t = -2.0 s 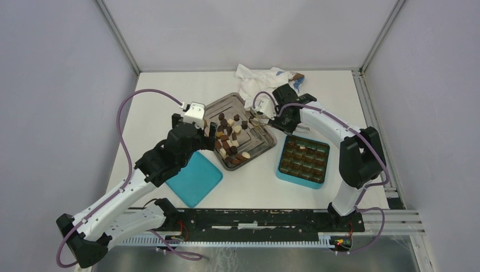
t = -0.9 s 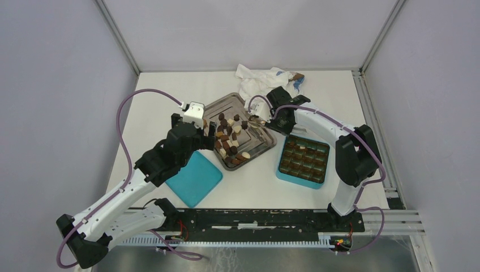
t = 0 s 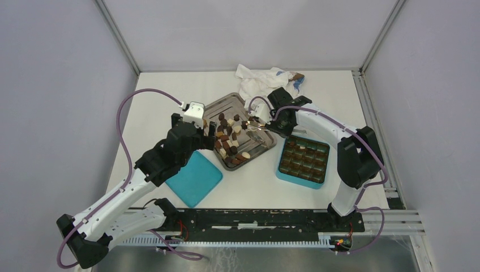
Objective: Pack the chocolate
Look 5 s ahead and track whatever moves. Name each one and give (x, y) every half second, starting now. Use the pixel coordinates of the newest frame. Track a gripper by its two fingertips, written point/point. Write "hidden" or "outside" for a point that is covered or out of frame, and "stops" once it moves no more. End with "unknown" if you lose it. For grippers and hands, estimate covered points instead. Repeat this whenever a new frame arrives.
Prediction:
blue chocolate box: (303, 161) (303, 161) (303, 161) (303, 161) (303, 161) (303, 161) (303, 161) (300, 165) (296, 168) (297, 162) (299, 155)
metal tongs: (277, 128) (277, 130) (278, 131) (291, 130) (307, 129) (312, 130) (313, 130) (314, 129) (316, 129) (324, 127) (332, 125)
robot's left gripper: (190, 126)/(213, 131) (189, 126)/(213, 131) (192, 127)/(215, 133) (214, 131)/(233, 142) (257, 151)/(269, 157) (278, 145)/(285, 147) (283, 146)/(286, 147) (284, 146)/(284, 146) (276, 152)/(276, 152) (264, 150)/(264, 150) (276, 147)/(276, 147)
robot's right gripper: (283, 136)/(285, 131) (283, 137)/(285, 132) (284, 139)/(286, 134) (294, 137)/(296, 133) (309, 140)/(313, 136) (310, 140)/(313, 137) (311, 140)/(314, 136) (312, 139)/(315, 136) (311, 139)/(315, 136) (311, 139)/(314, 136) (325, 131)/(329, 128)

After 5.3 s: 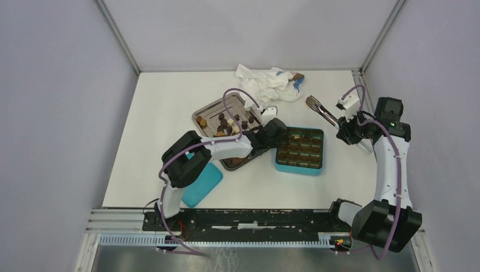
metal tongs: (338, 124) (341, 137) (344, 143) (346, 144) (343, 144) (318, 135) (298, 136) (290, 150) (285, 156) (283, 155) (281, 154)
robot's left gripper: (279, 139)/(279, 139) (284, 134)/(285, 134) (276, 135)/(287, 135) (259, 130)/(275, 132) (234, 138)/(252, 141) (206, 126)/(227, 127) (187, 130)/(209, 133) stops
robot's right gripper: (337, 135)/(342, 131) (345, 152)/(349, 148) (347, 159)/(351, 155) (349, 157)/(354, 154) (348, 157)/(354, 153) (327, 143)/(331, 137) (289, 146)/(290, 139) (288, 156)/(289, 149) (287, 162)/(288, 154) (285, 160)/(287, 152) (281, 163)/(283, 156)

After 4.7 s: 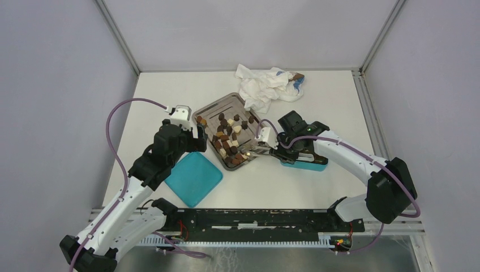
metal tongs: (282, 154) (280, 153) (279, 153) (279, 153) (278, 155) (279, 152) (279, 152) (280, 148) (296, 139) (315, 134) (326, 140)
cream oval chocolate: (246, 155) (246, 154) (247, 153) (247, 152) (247, 151) (248, 149) (248, 147) (247, 141) hidden hidden hidden
robot's left gripper: (185, 132)/(206, 135) (185, 132)/(206, 135) (185, 132)/(206, 135) (185, 132)/(206, 135) (185, 132)/(206, 135) (186, 132)/(206, 135) (186, 132)/(207, 135) (186, 132)/(207, 135) (210, 132)/(225, 137) (258, 152)/(270, 155) (268, 149)/(280, 152)
robot's right gripper: (282, 161)/(284, 154) (281, 163)/(283, 156) (283, 160)/(285, 153) (282, 162)/(284, 155) (283, 164)/(285, 156) (284, 159)/(287, 151) (285, 160)/(287, 153) (284, 157)/(286, 150) (299, 145)/(302, 140) (312, 142)/(316, 137) (326, 152)/(331, 147)

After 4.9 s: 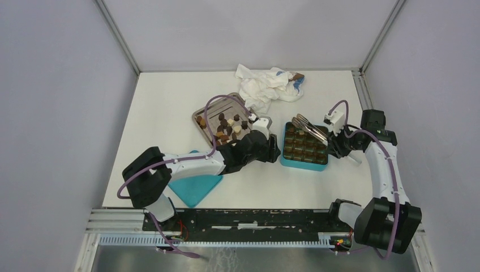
metal tongs: (326, 139) (328, 148) (324, 149) (323, 148) (322, 147) (319, 145) (308, 141) (294, 133) (280, 124) (274, 123) (272, 124)
robot's left gripper: (269, 149)/(280, 152) (251, 147)/(264, 150) (242, 151)/(255, 154) (241, 150)/(253, 153) (240, 150)/(253, 153) (236, 146)/(254, 151) (211, 112)/(231, 115) (195, 121)/(216, 127) stops
robot's right gripper: (325, 150)/(330, 146) (329, 159)/(333, 154) (326, 160)/(329, 155) (324, 159)/(328, 154) (323, 159)/(328, 153) (321, 155)/(325, 149) (306, 153)/(308, 146) (289, 138)/(290, 130) (282, 127)/(284, 120) (279, 128)/(281, 120) (278, 129)/(279, 124)

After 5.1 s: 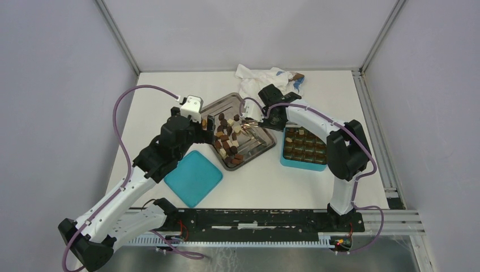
blue chocolate box: (305, 146) (305, 146) (305, 146) (305, 146) (305, 146) (305, 146) (305, 146) (303, 148) (302, 153) (292, 157) (295, 153)
metal tongs: (272, 124) (283, 128) (312, 140) (322, 135) (325, 129) (327, 126) stops
tan oval chocolate: hidden hidden hidden (320, 135) (320, 135) (320, 135) (320, 135) (321, 138) (318, 144) (310, 148) (313, 143)
robot's left gripper: (192, 120)/(214, 125) (192, 120)/(214, 125) (192, 120)/(214, 126) (216, 128)/(233, 134) (262, 146)/(277, 149) (276, 139)/(288, 140) (278, 142)/(286, 143) (282, 144)/(283, 144) (278, 146)/(278, 146) (266, 151)/(266, 151) (274, 150)/(274, 150)
robot's right gripper: (278, 129)/(279, 124) (282, 134)/(283, 129) (316, 149)/(319, 143) (325, 148)/(329, 144) (321, 137)/(326, 134) (324, 137)/(328, 133) stops

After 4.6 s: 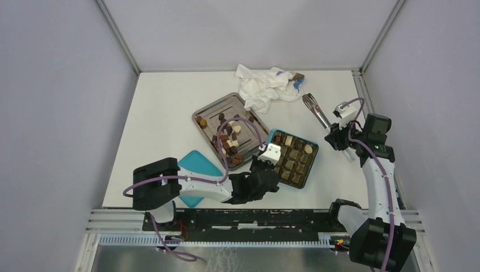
blue chocolate box: (289, 159) (298, 150) stops
metal tongs: (329, 127) (329, 127) (329, 127) (333, 135) (331, 149) (329, 155) (324, 152) (316, 147) (293, 136) (276, 127) (271, 127)
tan oval chocolate: (308, 149) (314, 141) (316, 140) (317, 140) (317, 140) (317, 140) hidden hidden hidden (317, 140) (317, 140)
robot's left gripper: (266, 152)/(266, 152) (275, 148)/(275, 148) (278, 147)/(280, 147) (267, 146)/(279, 147) (240, 156)/(256, 161) (236, 159)/(252, 163) (236, 158)/(252, 162) (232, 149)/(251, 154) (205, 117)/(228, 122) (188, 124)/(212, 129) (185, 123)/(209, 127)
robot's right gripper: (326, 137)/(330, 134) (326, 137)/(331, 134) (327, 138)/(331, 135) (332, 143)/(337, 139) (331, 163)/(334, 159) (330, 167)/(333, 163) (328, 166)/(333, 160) (323, 160)/(327, 155) (294, 144)/(296, 137) (279, 133)/(281, 126) (277, 135)/(279, 127)

